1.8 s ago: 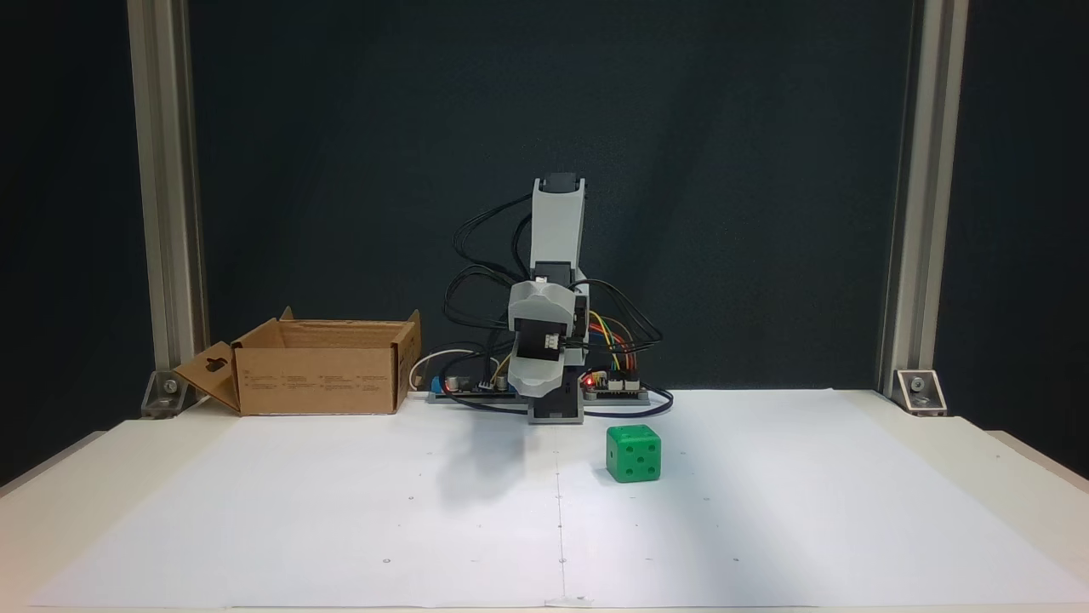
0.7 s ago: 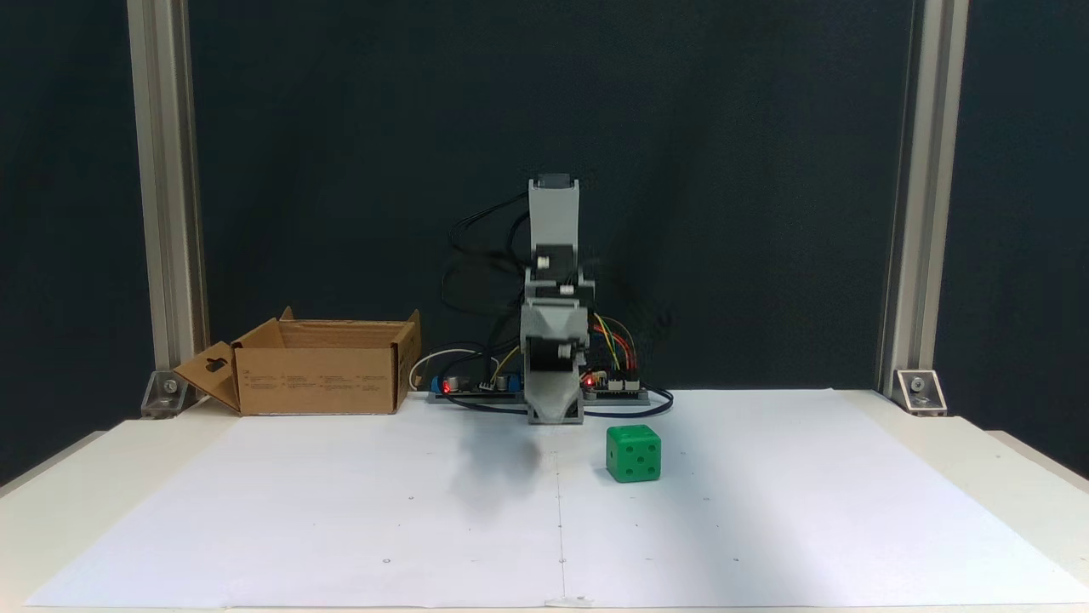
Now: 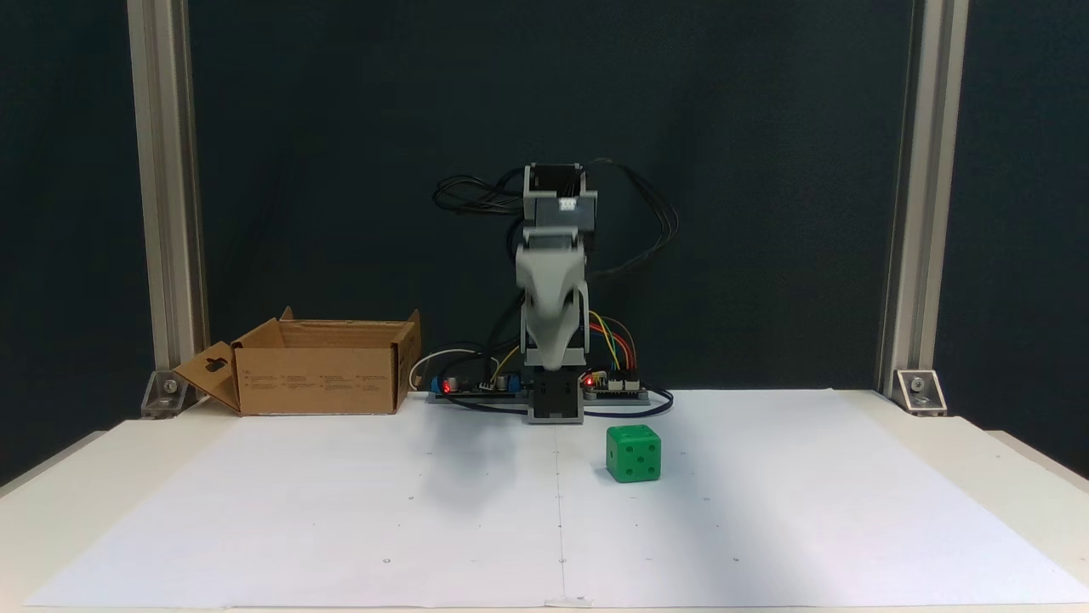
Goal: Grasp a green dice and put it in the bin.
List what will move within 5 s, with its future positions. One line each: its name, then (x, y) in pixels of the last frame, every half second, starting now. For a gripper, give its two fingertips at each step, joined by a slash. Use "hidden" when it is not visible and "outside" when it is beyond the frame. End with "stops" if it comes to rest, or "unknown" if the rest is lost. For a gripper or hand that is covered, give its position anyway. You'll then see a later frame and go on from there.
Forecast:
gripper: (554, 316)/(559, 352) (569, 286)/(568, 306) (612, 335)/(601, 331) (663, 345)/(638, 341) (655, 355)/(634, 347) (649, 382)/(629, 365) (646, 406)/(628, 387) (638, 443)/(621, 418) (642, 464)/(625, 435) (637, 482)/(621, 448) (629, 486)/(619, 463)

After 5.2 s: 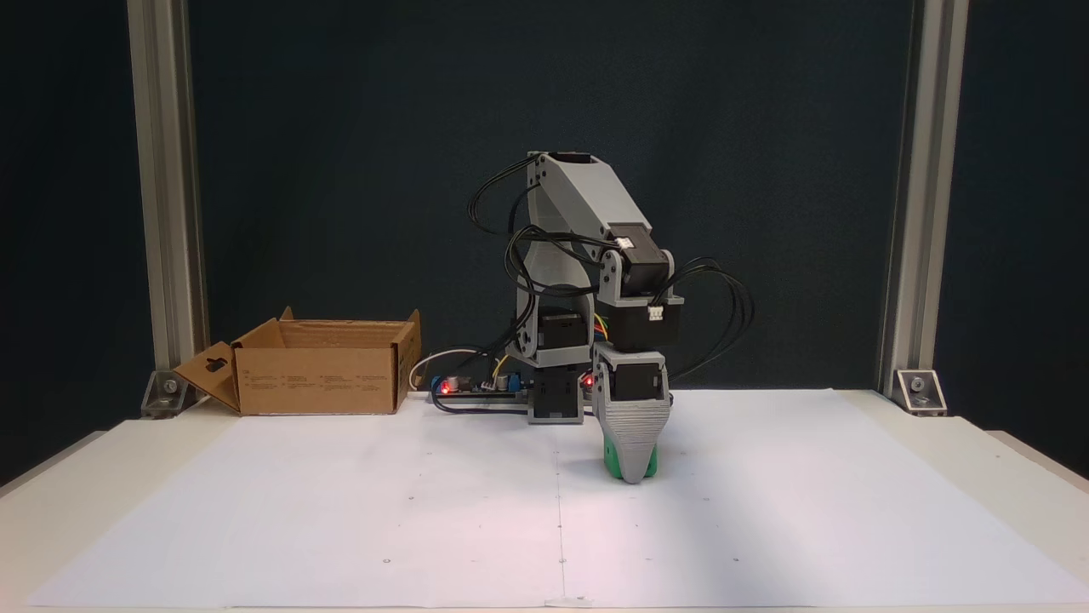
green dice: (631, 453) (629, 422) (620, 320) (519, 293) (364, 272) (332, 320) (302, 354) hidden hidden hidden hidden
gripper: (627, 485)/(619, 468) (625, 464)/(619, 452) (635, 350)/(629, 346) (503, 320)/(517, 322) (331, 284)/(361, 291) (305, 331)/(332, 336) (285, 333)/(328, 341) (256, 309)/(299, 327) (246, 187)/(298, 239) (591, 214)/(583, 270) (641, 263)/(624, 319)

